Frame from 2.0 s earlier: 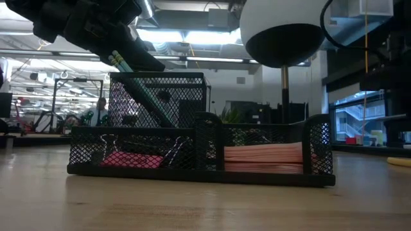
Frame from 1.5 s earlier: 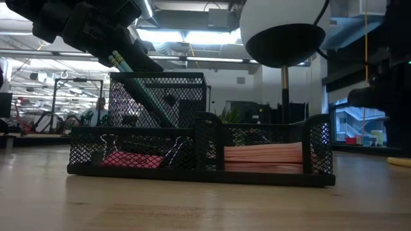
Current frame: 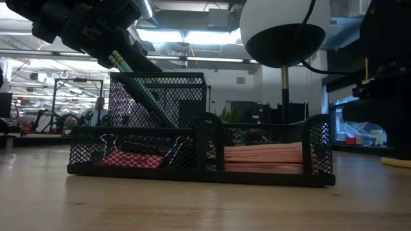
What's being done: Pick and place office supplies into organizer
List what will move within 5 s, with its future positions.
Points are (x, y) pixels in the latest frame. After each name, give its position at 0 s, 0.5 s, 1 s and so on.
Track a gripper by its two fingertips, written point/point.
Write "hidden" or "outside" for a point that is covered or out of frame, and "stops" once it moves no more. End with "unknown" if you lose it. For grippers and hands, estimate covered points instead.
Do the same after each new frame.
yellow-handled scissors: (402, 164) (388, 166) (376, 168) (369, 169) stops
robot's right gripper: outside outside (371, 168)/(370, 169) (349, 179)/(349, 178) (350, 179)/(351, 178) (355, 181)/(353, 178) (361, 182)/(358, 180) (362, 181)/(360, 180) (377, 185)/(374, 183) (374, 180)/(374, 178) (360, 181)/(361, 179)

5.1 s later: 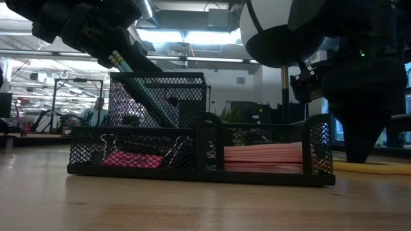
yellow-handled scissors: (368, 168) (363, 159) (356, 144) (348, 129) (311, 59) (216, 13) (184, 21) (168, 29) (148, 58) (143, 70) (135, 74)
robot's left gripper: (161, 72)/(158, 70) (161, 72)/(158, 70) (161, 72)/(158, 70) (161, 72)/(158, 70) (157, 76)/(153, 74) (130, 87)/(126, 86) (119, 98)/(114, 97) stops
robot's right gripper: (359, 181)/(360, 179) (351, 169)/(352, 168) (340, 162)/(340, 161) (328, 128)/(329, 131) (273, 46)/(273, 55) outside outside outside (129, 20)/(136, 29) (129, 41)/(138, 49) (132, 21)/(144, 35)

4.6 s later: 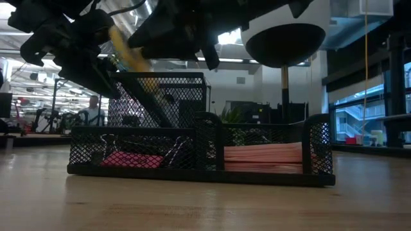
yellow-handled scissors: (142, 72) (133, 75) stops
robot's left gripper: (119, 98)/(114, 97) (120, 89)/(115, 88) (115, 40)/(111, 37) (110, 39)/(106, 36) (111, 42)/(108, 39) (106, 32)/(105, 30) (105, 38)/(104, 36) (109, 57)/(107, 54) (109, 61)/(108, 59) stops
robot's right gripper: (129, 40)/(138, 50) (144, 6)/(155, 21) outside/(216, 2) (257, 40)/(252, 49) (309, 83)/(302, 91) (295, 86)/(294, 90) (303, 76)/(302, 80) (313, 75)/(311, 79) (316, 74)/(315, 78) (319, 63)/(317, 66) (319, 63)/(317, 66)

